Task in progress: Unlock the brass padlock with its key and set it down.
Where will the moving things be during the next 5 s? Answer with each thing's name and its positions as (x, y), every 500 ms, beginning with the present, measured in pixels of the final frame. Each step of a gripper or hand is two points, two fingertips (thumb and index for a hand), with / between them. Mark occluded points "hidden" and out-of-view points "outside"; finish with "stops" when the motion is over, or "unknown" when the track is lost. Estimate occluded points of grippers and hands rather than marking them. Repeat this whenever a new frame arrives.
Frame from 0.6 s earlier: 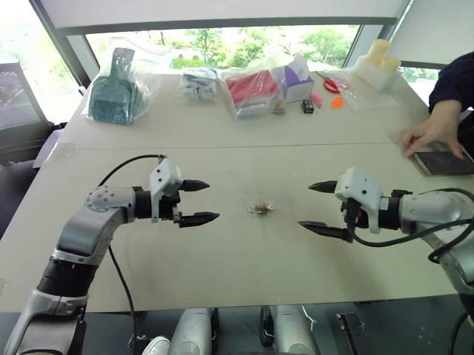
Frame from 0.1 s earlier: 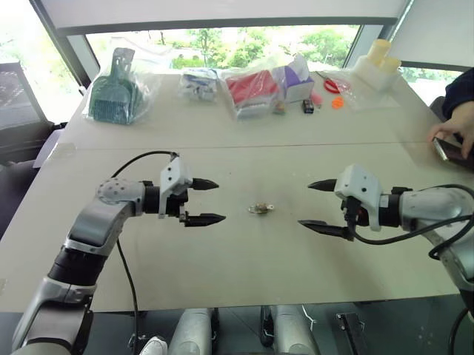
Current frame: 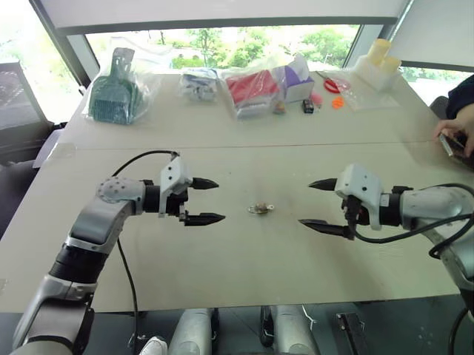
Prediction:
brass padlock: (258, 209) (260, 209) (262, 209) (263, 210) (261, 200) (261, 183) (262, 182) (260, 181) (257, 180) (252, 179) (251, 178)
silver key: (270, 207) (272, 207) (274, 208) (275, 208) (274, 200) (273, 184) (274, 183) (273, 183) (270, 182) (265, 183) (264, 181)
black smartphone: (458, 150) (462, 148) (465, 146) (466, 144) (466, 142) (467, 142) (466, 142) (465, 140) (466, 139) (462, 136) (461, 132)
left gripper: (220, 186)/(226, 217) (237, 191)/(242, 221) (255, 196)/(257, 225) (266, 197)/(269, 222) (267, 196)/(269, 205) (267, 180)/(268, 190) (269, 178)/(269, 188) (268, 177)/(268, 187) (265, 175)/(265, 185) (259, 176)/(258, 187) (259, 174)/(257, 185)
right gripper: (308, 186)/(298, 220) (307, 187)/(296, 221) (306, 189)/(294, 222) (306, 187)/(293, 221) (300, 179)/(288, 214) (285, 170)/(277, 201) (274, 173)/(272, 190) (272, 181)/(272, 184) (267, 177)/(267, 183) (258, 163)/(260, 187) (254, 177)/(256, 184)
human hand: (467, 156)/(435, 138) outside outside outside outside outside outside outside outside outside (467, 126)/(465, 137)

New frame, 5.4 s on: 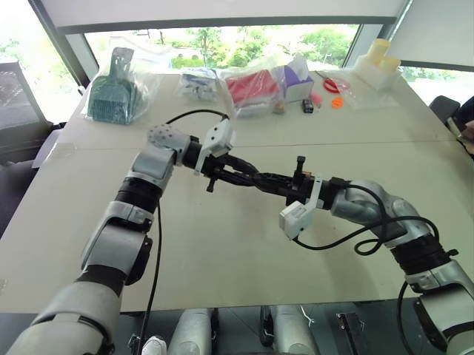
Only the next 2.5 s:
brass padlock: (250, 178) (250, 178) (251, 179) (252, 179) (254, 178) (261, 192)
silver key: (264, 181) (264, 181) (264, 182) (265, 181) (266, 182) (273, 197)
left gripper: (259, 174)/(257, 185) (262, 166)/(256, 200) (249, 165)/(250, 171) (249, 177)/(249, 180) (244, 176)/(244, 178) (229, 179)/(229, 182)
right gripper: (252, 176)/(254, 183) (250, 175)/(253, 183) (252, 176)/(254, 183) (252, 175)/(255, 183) (253, 176)/(255, 183) (260, 189)/(261, 198)
human hand: (466, 124)/(462, 135) (465, 125)/(461, 135) (465, 126)/(461, 136) (464, 125)/(461, 136) (464, 124)/(464, 135) (464, 125)/(464, 145)

